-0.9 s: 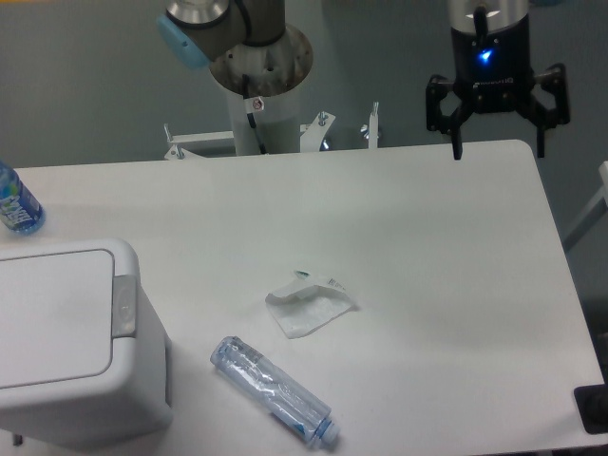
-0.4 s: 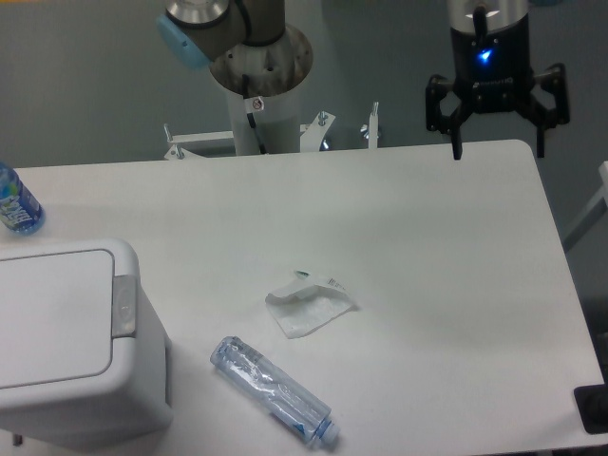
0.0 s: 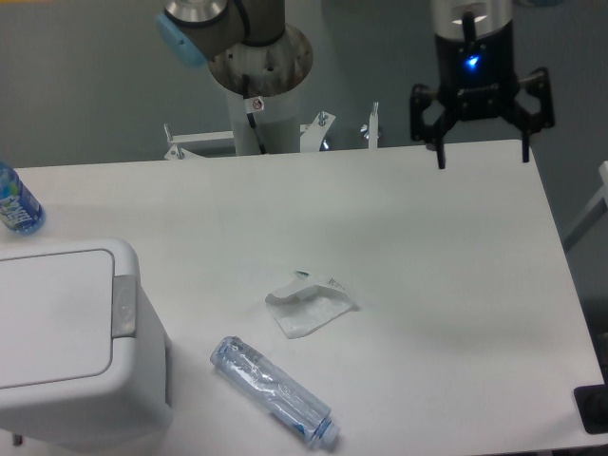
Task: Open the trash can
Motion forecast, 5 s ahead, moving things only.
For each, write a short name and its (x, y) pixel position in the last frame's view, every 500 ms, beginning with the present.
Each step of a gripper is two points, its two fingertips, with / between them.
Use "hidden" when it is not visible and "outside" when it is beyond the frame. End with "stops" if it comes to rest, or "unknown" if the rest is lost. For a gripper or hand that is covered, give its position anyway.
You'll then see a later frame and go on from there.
gripper: (531, 154)/(454, 161) (429, 200)/(354, 211) (293, 258)/(220, 256) (233, 290)/(159, 284) (215, 295)/(140, 288) (208, 301)/(133, 294) (203, 309)/(129, 302) (203, 310)/(129, 302) (204, 312)/(130, 305) (204, 313)/(131, 306) (203, 311)/(122, 301)

